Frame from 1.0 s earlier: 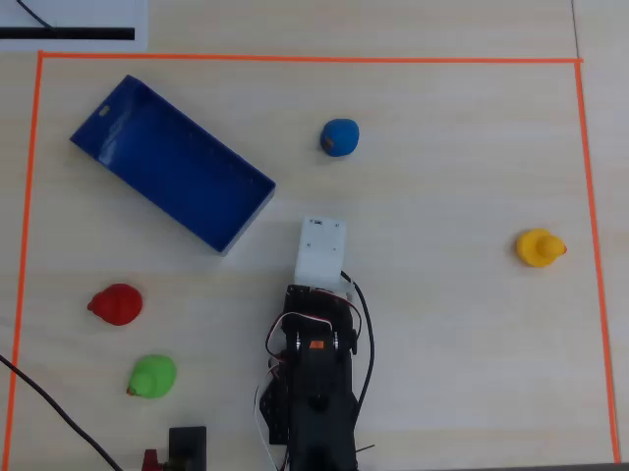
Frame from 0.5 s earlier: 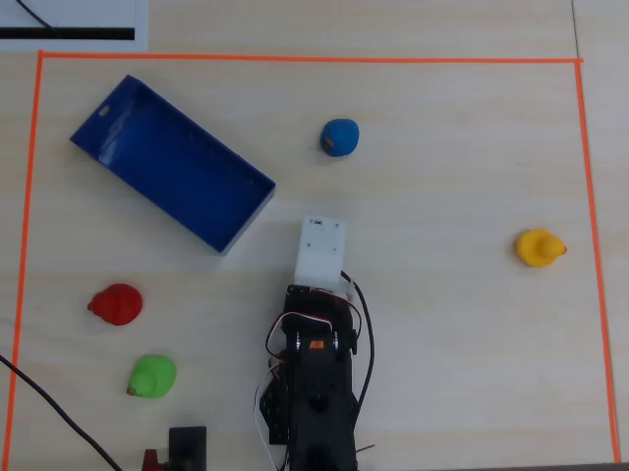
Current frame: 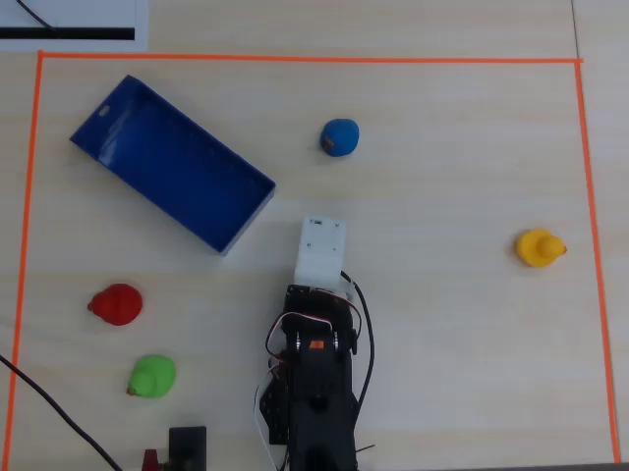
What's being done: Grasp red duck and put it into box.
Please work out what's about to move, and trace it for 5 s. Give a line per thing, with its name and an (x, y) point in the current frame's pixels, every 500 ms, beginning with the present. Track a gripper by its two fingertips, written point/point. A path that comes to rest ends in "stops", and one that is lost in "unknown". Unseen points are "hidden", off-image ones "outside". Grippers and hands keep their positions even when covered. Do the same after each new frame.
gripper: (314, 294)/(314, 294) (314, 294)/(314, 294) (314, 294)/(314, 294) (314, 294)/(314, 294) (320, 292)/(320, 292) (260, 250)/(250, 249) (174, 284)/(120, 295) (120, 303)/(60, 311) (121, 315)/(61, 320) (118, 314)/(58, 319) (124, 310)/(66, 314)

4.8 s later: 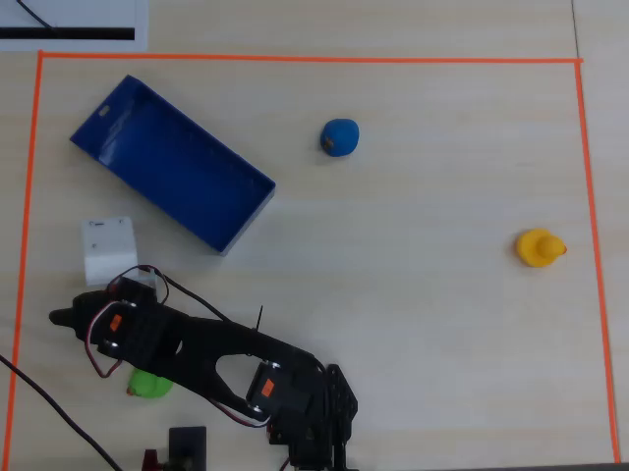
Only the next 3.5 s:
red duck: (116, 304) (116, 304) (115, 304) (116, 286) (130, 220) (149, 209) (169, 198) (185, 188)
gripper: (120, 308)/(61, 313) (123, 310)/(65, 314) (123, 304)/(73, 307) (123, 298)/(115, 298) (139, 182)/(130, 180) (183, 174)/(175, 172) (170, 170)/(141, 163) (276, 258)/(276, 258)

